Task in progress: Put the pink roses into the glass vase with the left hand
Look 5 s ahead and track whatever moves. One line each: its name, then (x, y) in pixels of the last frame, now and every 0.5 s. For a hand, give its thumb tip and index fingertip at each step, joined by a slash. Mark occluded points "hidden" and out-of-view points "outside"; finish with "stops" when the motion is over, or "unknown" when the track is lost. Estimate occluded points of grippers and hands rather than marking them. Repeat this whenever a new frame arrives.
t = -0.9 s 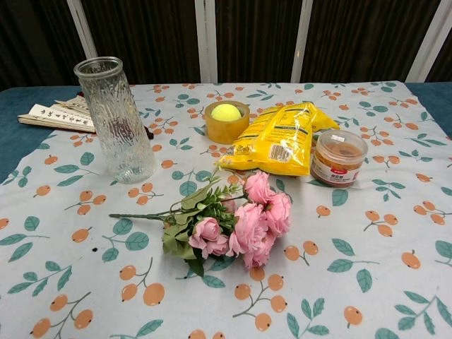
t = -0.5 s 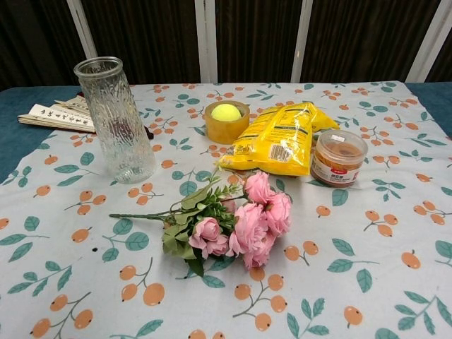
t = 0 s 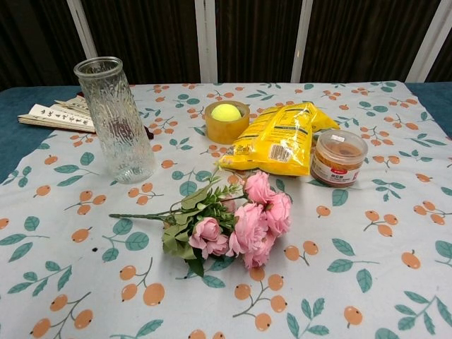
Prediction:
pink rose bouquet: (220, 221) (220, 221) (220, 221) (220, 221) (221, 221) (220, 221) (235, 150) (204, 67) (120, 6) (97, 7) (104, 7)
left robot hand: outside (16, 269)/(77, 165) (124, 247)/(169, 148) (201, 250)/(230, 160) (225, 264)/(251, 176) (228, 253)/(240, 196) (242, 183)/(246, 118) (251, 141)/(250, 71) outside outside outside

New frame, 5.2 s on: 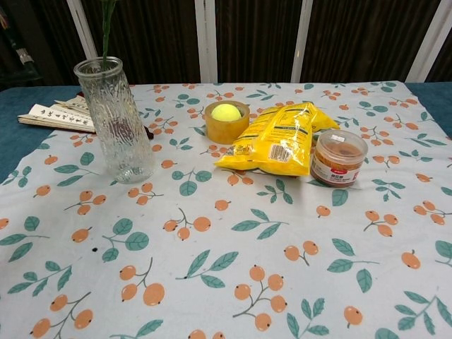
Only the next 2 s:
pink rose bouquet: (108, 7) (97, 13) (105, 34) (106, 38) (106, 38)
left robot hand: outside outside (106, 18)/(112, 1) (88, 36)/(106, 4) outside

